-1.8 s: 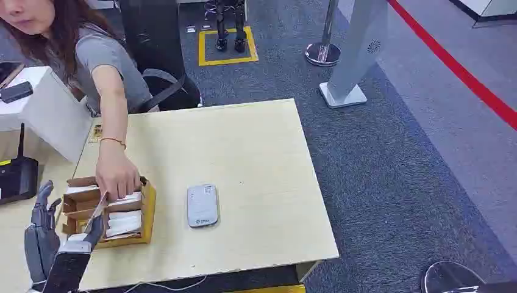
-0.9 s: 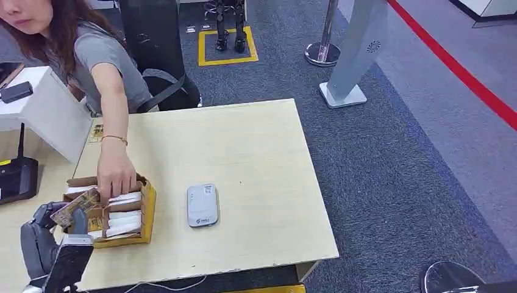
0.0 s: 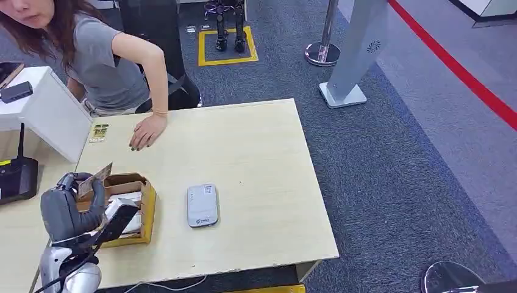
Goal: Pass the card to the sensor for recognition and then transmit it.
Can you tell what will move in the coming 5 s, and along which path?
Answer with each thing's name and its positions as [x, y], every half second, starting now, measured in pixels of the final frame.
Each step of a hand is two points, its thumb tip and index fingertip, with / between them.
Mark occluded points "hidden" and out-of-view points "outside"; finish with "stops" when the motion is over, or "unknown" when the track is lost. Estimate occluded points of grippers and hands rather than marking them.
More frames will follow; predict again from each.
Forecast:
printed card: [94, 180] [136, 181] [172, 183] [178, 188] [186, 195] [194, 202] [199, 205] [198, 204] [163, 176] [128, 160] [111, 151]
left robot hand: [96, 182]/[89, 176] [137, 185]/[133, 177] [172, 188]/[170, 180] [178, 193]/[178, 185] [186, 199]/[186, 191] [193, 206]/[194, 196] [197, 209]/[199, 199] [197, 207]/[198, 198] [163, 180]/[163, 172] [126, 166]/[124, 158] [111, 165]/[105, 145]
human hand: [134, 132]/[130, 146] [134, 132]/[130, 146] [134, 132]/[130, 146] [134, 132]/[130, 146] [134, 132]/[130, 146] [134, 132]/[130, 146] [134, 132]/[130, 146] [134, 132]/[130, 146] [132, 133]/[140, 150] [123, 133]/[132, 151] [113, 137]/[119, 147]

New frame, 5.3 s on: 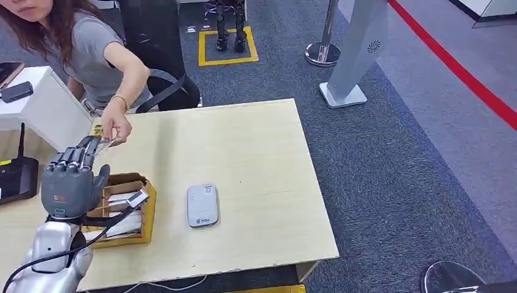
printed card: [103, 146] [133, 134] [127, 130] stops
left robot hand: [106, 167]/[96, 138] [110, 170]/[90, 130] [128, 187]/[98, 145] [110, 222]/[101, 189] [46, 248]/[39, 212] [46, 255]/[21, 211] [102, 261]/[91, 218] [107, 256]/[99, 214] [112, 251]/[106, 210] [116, 245]/[112, 209] [117, 240]/[114, 215]
human hand: [107, 140]/[111, 144] [120, 130]/[120, 138] [120, 123]/[116, 134] [124, 125]/[120, 138] stops

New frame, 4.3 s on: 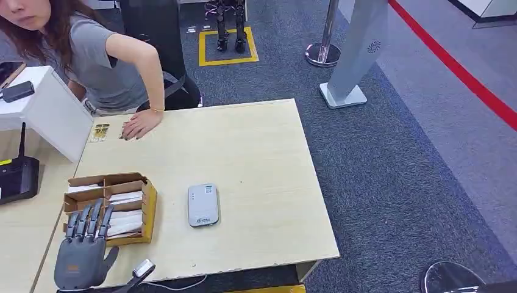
left robot hand: [115, 248]/[111, 207] [116, 242]/[113, 213] [117, 236]/[115, 218] [118, 232]/[117, 220] [120, 234]/[116, 209] [121, 236]/[116, 197] [105, 238]/[97, 198] [105, 248]/[98, 205] [115, 250]/[108, 207] [122, 247]/[116, 203] [124, 247]/[119, 204]
human hand: [124, 125]/[121, 138] [124, 125]/[121, 138] [124, 125]/[121, 138] [125, 133]/[122, 146] [128, 176]/[128, 186] [132, 219]/[134, 227] [132, 228]/[140, 237] [112, 143]/[112, 150] [123, 124]/[117, 135] stops

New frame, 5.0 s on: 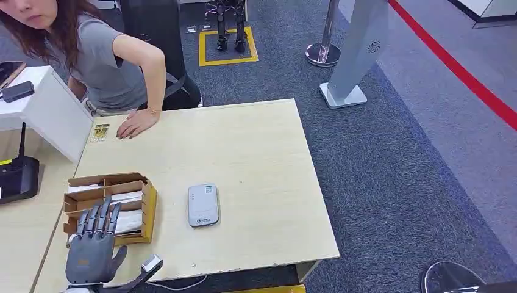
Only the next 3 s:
printed card: [123, 232] [123, 230] [123, 228] [115, 213] [68, 150] [18, 108] [47, 124]
left robot hand: [124, 247]/[119, 204] [124, 241]/[120, 210] [124, 235]/[121, 216] [115, 217]/[112, 208] [66, 154]/[58, 147] [21, 116]/[14, 107] [60, 126]/[56, 117]
human hand: [123, 124]/[116, 135] [123, 124]/[116, 135] [123, 124]/[116, 135] [123, 124]/[116, 135] [123, 124]/[116, 135] [111, 119]/[106, 135] [61, 100]/[67, 133]

